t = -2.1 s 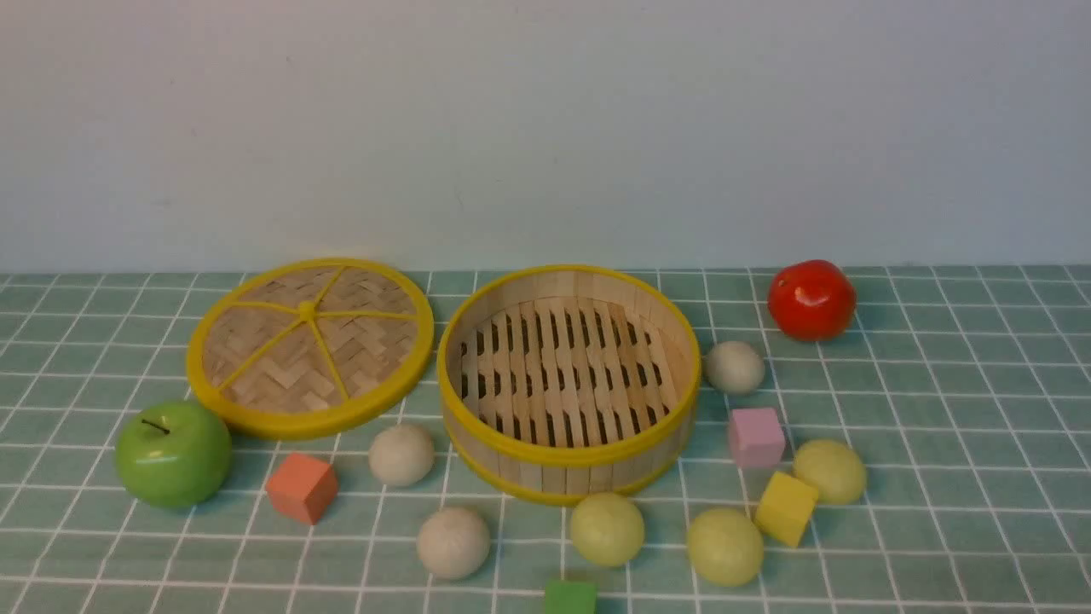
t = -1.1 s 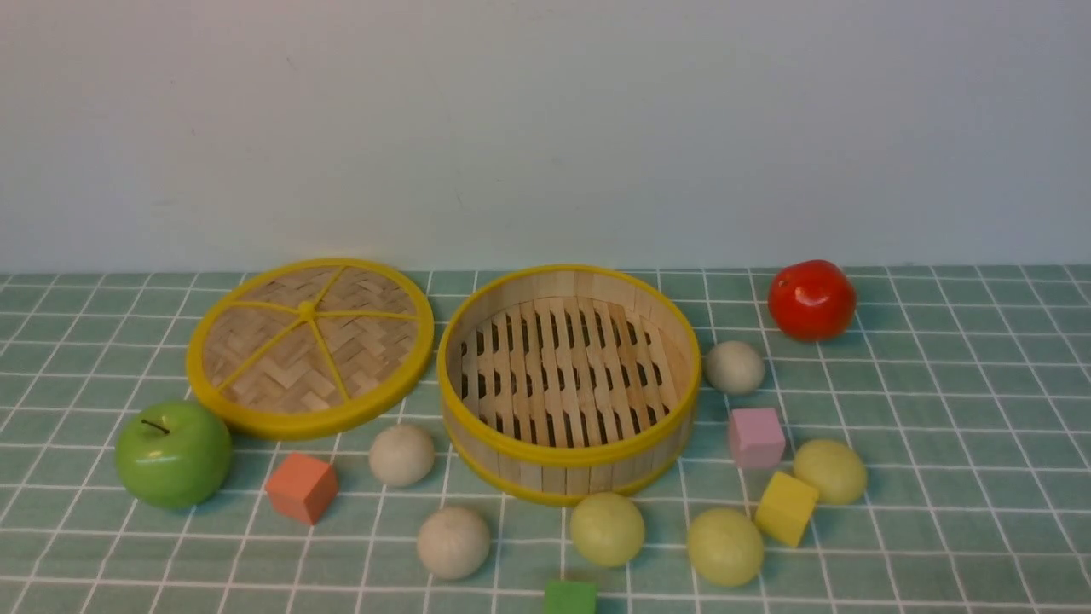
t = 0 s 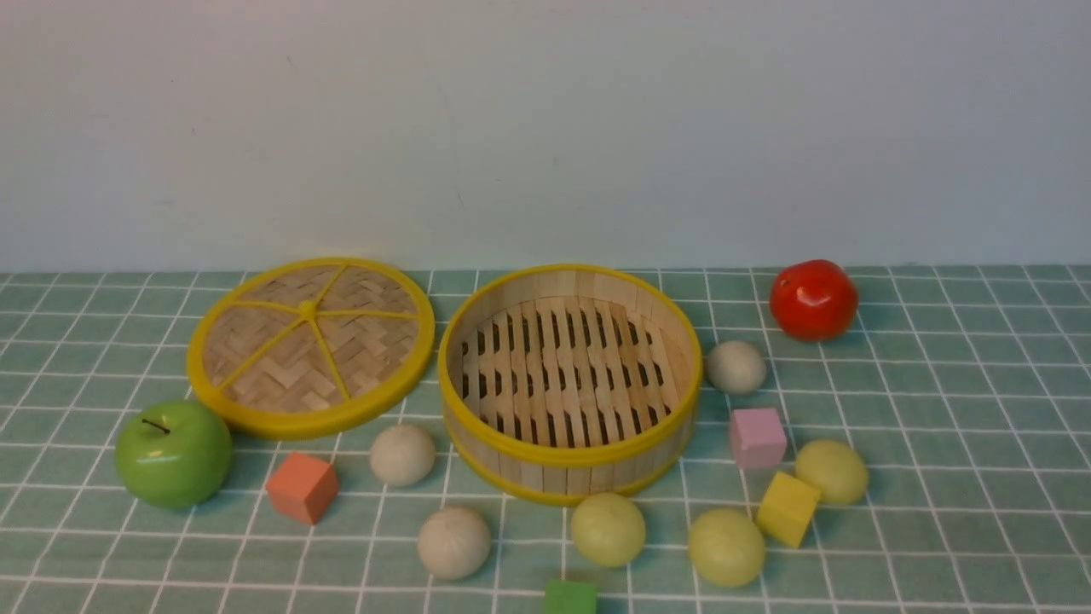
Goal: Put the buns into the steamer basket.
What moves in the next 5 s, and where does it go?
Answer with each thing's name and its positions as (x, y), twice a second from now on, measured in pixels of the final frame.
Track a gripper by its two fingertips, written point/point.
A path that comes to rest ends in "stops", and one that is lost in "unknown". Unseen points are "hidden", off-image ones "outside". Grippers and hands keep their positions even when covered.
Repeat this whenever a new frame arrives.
yellow bun: (830, 471) (830, 471) (830, 471) (830, 471) (830, 471) (830, 470) (831, 441) (789, 327) (666, 319) (644, 359) (642, 360)
robot's right gripper: outside outside (973, 426)/(1009, 422) (868, 416)/(903, 411) (825, 439)/(858, 436) (813, 460)/(837, 458) (834, 439)/(836, 439) (803, 300)/(804, 300) (645, 311)/(646, 311) (642, 348)/(650, 346) (645, 294)/(694, 284)

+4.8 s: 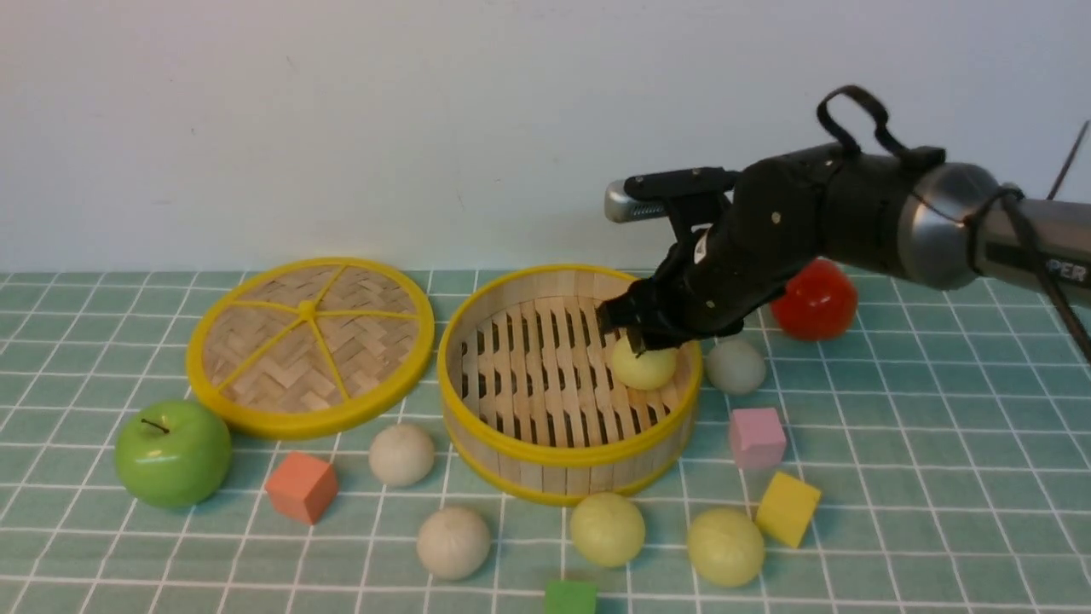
white bun: (735, 367) (735, 367) (735, 367) (735, 367) (735, 367) (733, 338) (647, 326) (595, 319) stops
robot's right gripper: (631, 341)/(669, 334) (740, 260)/(787, 256) (732, 311)/(767, 310) (725, 332)/(759, 334) (733, 355)/(746, 356) (751, 300)/(754, 300) (632, 259)/(634, 258) (599, 304)/(605, 304) (591, 249)/(643, 239) (760, 203)/(818, 193) (728, 434)/(780, 423)

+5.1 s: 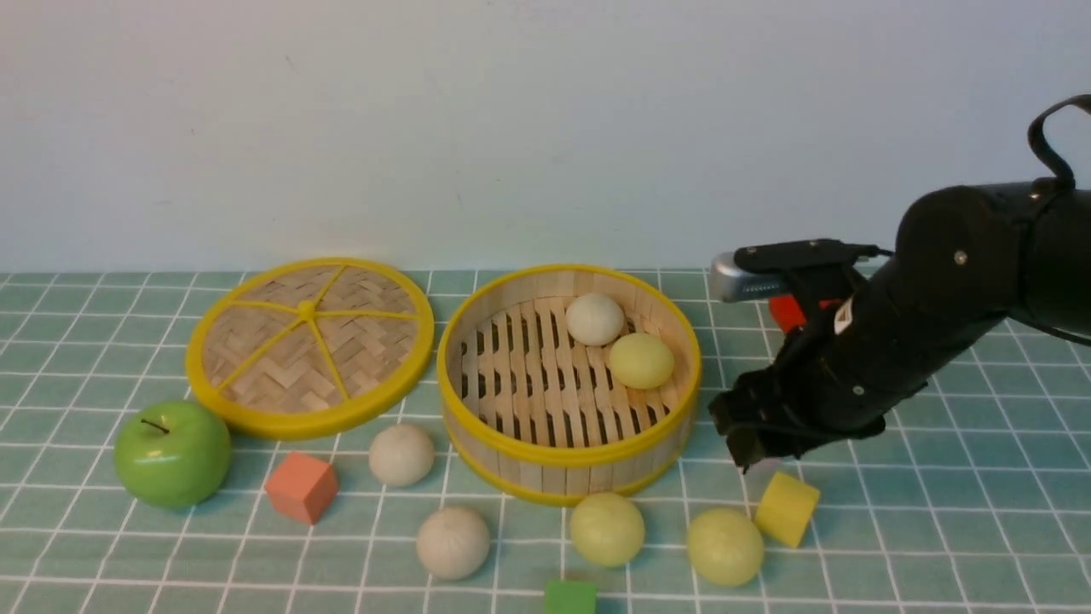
yellow bun: (726, 546) (726, 546) (726, 546) (726, 546) (726, 546) (728, 548) (668, 416) (614, 399) (611, 410) stops
robot's right gripper: (732, 452)/(781, 442) (706, 497)/(739, 489) (701, 549)/(734, 539) (704, 543)/(738, 533) (709, 533)/(741, 523) (725, 530)/(727, 529) (691, 398)/(693, 397) (613, 381)/(616, 381) (604, 397)/(618, 395) (634, 398)/(679, 385) (585, 538)/(618, 520)

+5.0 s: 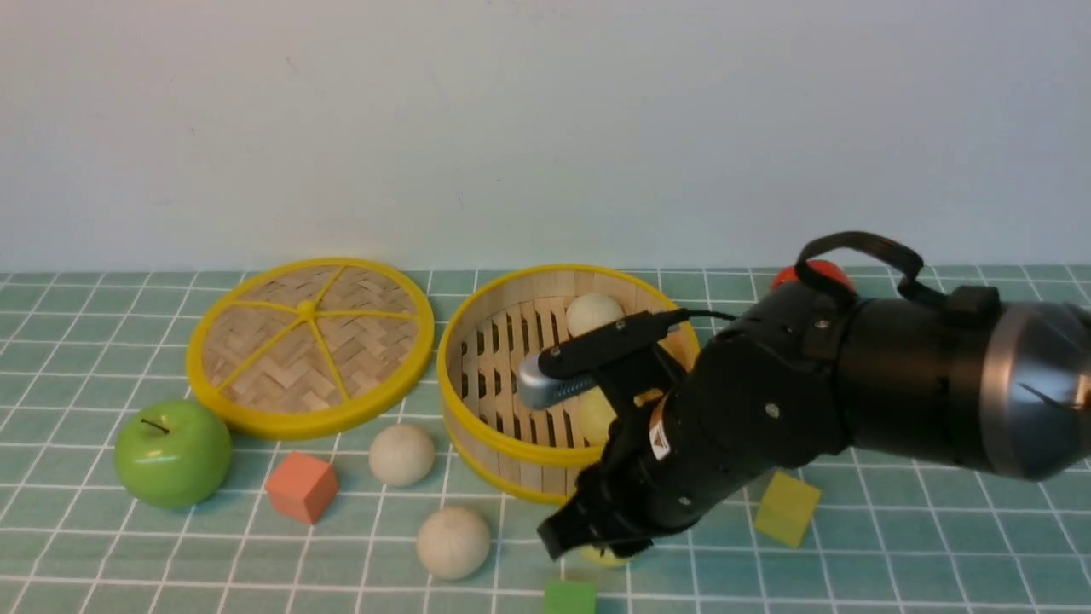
yellow bun: (607, 529) (607, 529) (603, 534) (586, 460) (532, 387) (528, 408) stops
robot's right gripper: (585, 538)/(618, 520) (593, 511)/(625, 500) (589, 519)/(614, 512) (589, 437)/(591, 437) (527, 363)/(529, 363) (510, 380)/(544, 371) (758, 261)/(793, 245) (1053, 368)/(1053, 368) outside outside outside

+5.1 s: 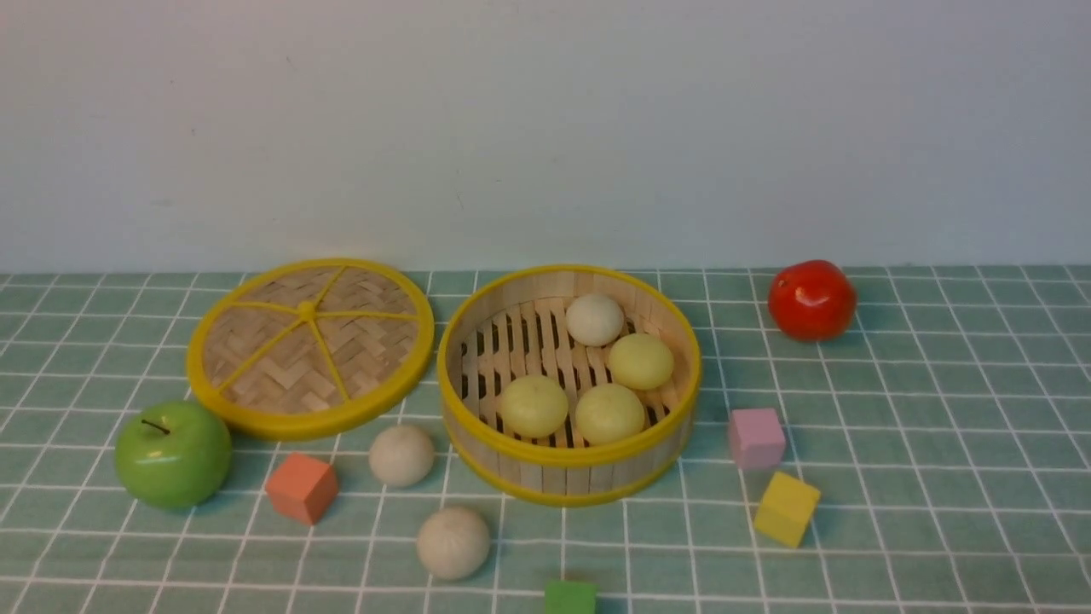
robot's left gripper: outside outside outside outside outside outside outside outside outside outside (74, 439)/(112, 420)

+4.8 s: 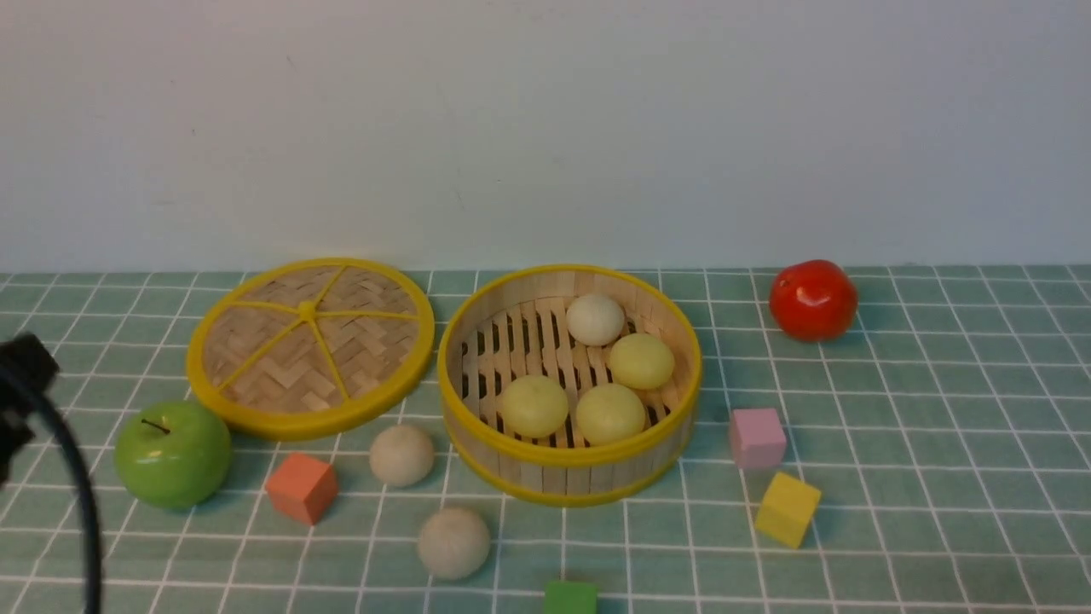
white bun: (453, 542) (453, 542) (453, 542) (453, 542) (453, 542) (453, 542) (453, 543) (453, 544) (462, 507) (484, 414) (523, 359)
robot's left gripper: outside/(38, 356) (140, 487)/(178, 467) (348, 478)/(385, 475) (440, 481)/(474, 482) (422, 507)/(457, 511) (425, 505)/(460, 508) (446, 510)/(481, 511) (449, 522)/(483, 524) (455, 526)/(468, 527) (464, 462)/(464, 462) (557, 288)/(557, 288)

